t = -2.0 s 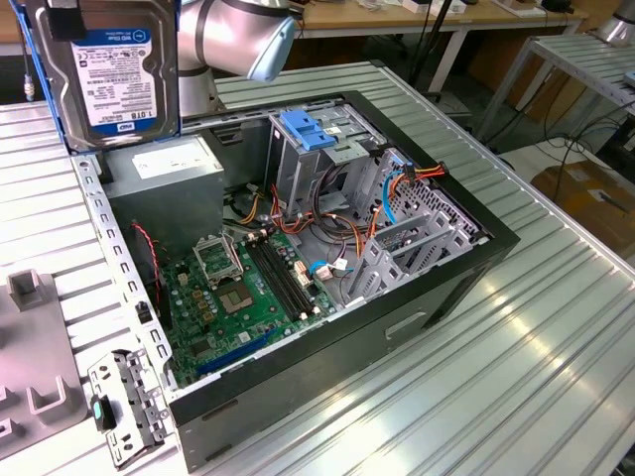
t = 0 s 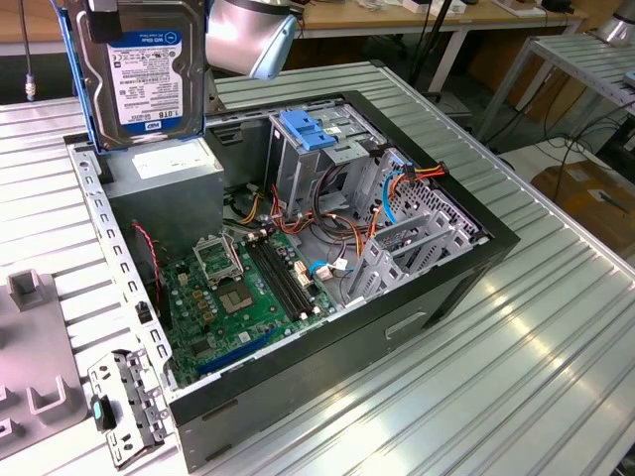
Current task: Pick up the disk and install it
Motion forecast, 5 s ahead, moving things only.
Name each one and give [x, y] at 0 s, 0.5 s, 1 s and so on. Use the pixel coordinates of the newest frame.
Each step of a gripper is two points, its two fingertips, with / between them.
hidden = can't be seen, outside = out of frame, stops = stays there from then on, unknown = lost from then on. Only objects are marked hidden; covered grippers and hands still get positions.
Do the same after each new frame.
hard disk in blue caddy: [139, 69] [140, 71] [141, 72] [142, 73] [148, 75] [159, 77] [170, 80] [177, 80] [184, 80] [192, 80] [195, 81]
gripper: [100, 25]/[110, 43] [101, 25]/[110, 43] [101, 26]/[111, 44] [103, 29]/[112, 47] [111, 31]/[121, 48] [125, 32]/[135, 50] [137, 38]/[147, 56] [155, 39]/[166, 56] [157, 39]/[168, 56] [159, 39]/[170, 56] [162, 39]/[174, 56]

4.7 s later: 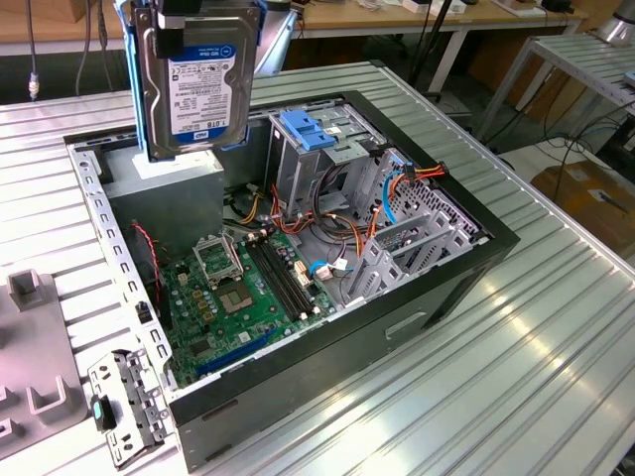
hard disk in blue caddy: [195, 80] [196, 81] [197, 81] [198, 82] [200, 84] [205, 89] [210, 94] [216, 93] [221, 93] [225, 93] [227, 96]
gripper: [160, 39]/[171, 56] [163, 39]/[174, 56] [164, 39]/[176, 56] [165, 39]/[176, 56] [167, 42]/[179, 59] [173, 49]/[185, 67] [183, 51]/[195, 69] [193, 50]/[205, 68] [193, 50]/[206, 68] [194, 51]/[207, 69] [197, 54]/[209, 73]

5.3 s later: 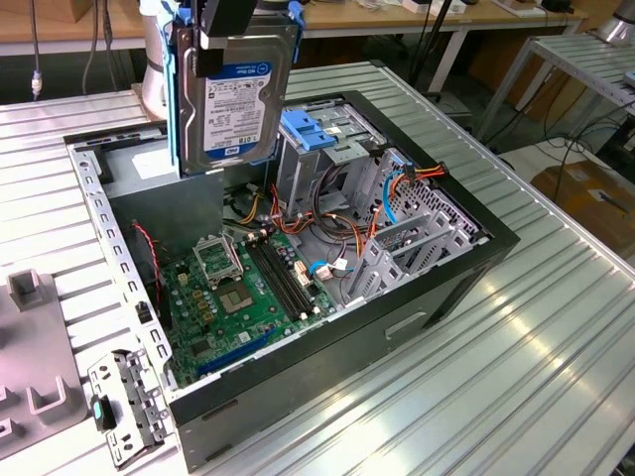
hard disk in blue caddy: [229, 98] [240, 113] [248, 123] [263, 125] [276, 123] [287, 121] [294, 128] [306, 142] [315, 148] [330, 149] [348, 145]
gripper: [199, 58]/[212, 76] [208, 69]/[222, 89] [221, 83]/[236, 103] [237, 82]/[252, 103] [253, 80]/[269, 100] [264, 79]/[280, 98] [272, 86]/[288, 106] [284, 100]/[301, 121] [294, 108]/[311, 130] [308, 107]/[326, 129] [335, 103]/[353, 123]

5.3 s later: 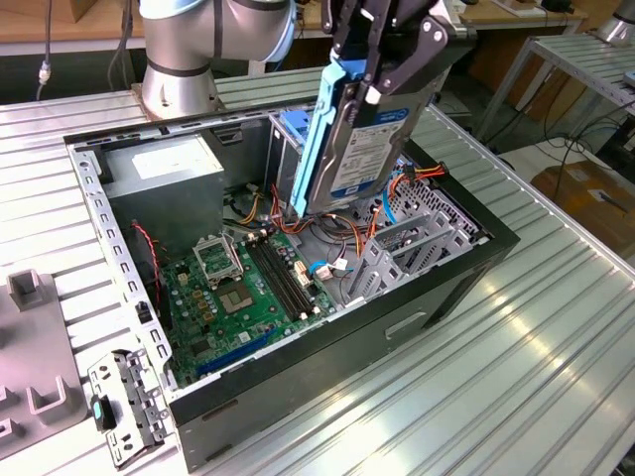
hard disk in blue caddy: [358, 143] [369, 141] [378, 142] [385, 146] [392, 150] [397, 152] [399, 152] [401, 151] [403, 151] [406, 156] [414, 163]
gripper: [348, 100]/[366, 120] [363, 98]/[382, 117] [364, 98]/[382, 117] [375, 109]/[395, 129] [382, 111]/[401, 131] [392, 109]/[412, 129] [397, 108]/[417, 127] [398, 108]/[417, 127] [397, 109]/[417, 129] [400, 116]/[419, 135] [408, 123]/[427, 141]

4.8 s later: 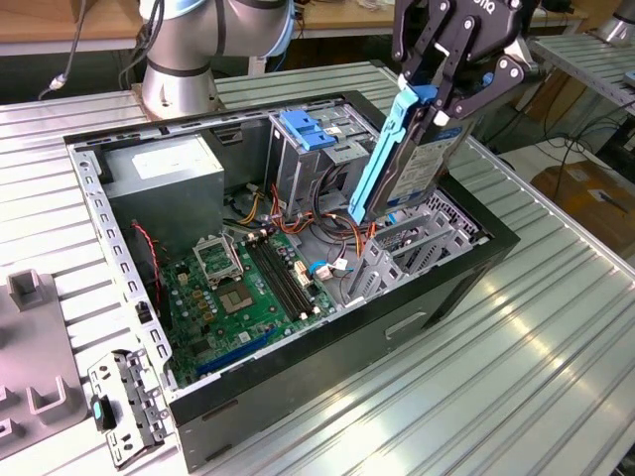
hard disk in blue caddy: [411, 161] [419, 167] [426, 176] [429, 181] [431, 186] [432, 190] [431, 194] [430, 196] [428, 199] [427, 202] [425, 205]
gripper: [406, 120]/[425, 139] [416, 126]/[434, 144] [424, 136]/[443, 154] [427, 143]/[445, 161] [431, 148]/[449, 166] [431, 152]/[449, 170] [430, 155]/[448, 172] [429, 157]/[447, 175] [428, 160]/[445, 178] [426, 164]/[443, 181] [425, 167]/[442, 184]

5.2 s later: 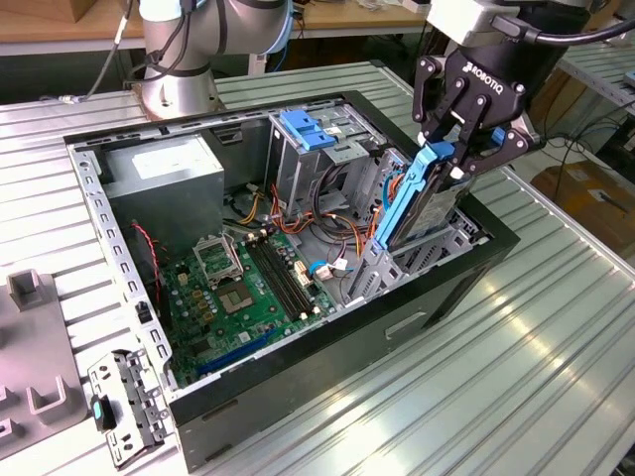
hard disk in blue caddy: [425, 206] [423, 208] [422, 211] [420, 214] [404, 241] [395, 258] stops
gripper: [424, 167]/[441, 184] [424, 167]/[441, 184] [421, 174]/[437, 191] [420, 176]/[436, 193] [416, 177]/[437, 198] [413, 183]/[433, 205] [413, 198]/[422, 208] [413, 210]/[414, 210] [410, 216]/[410, 217] stops

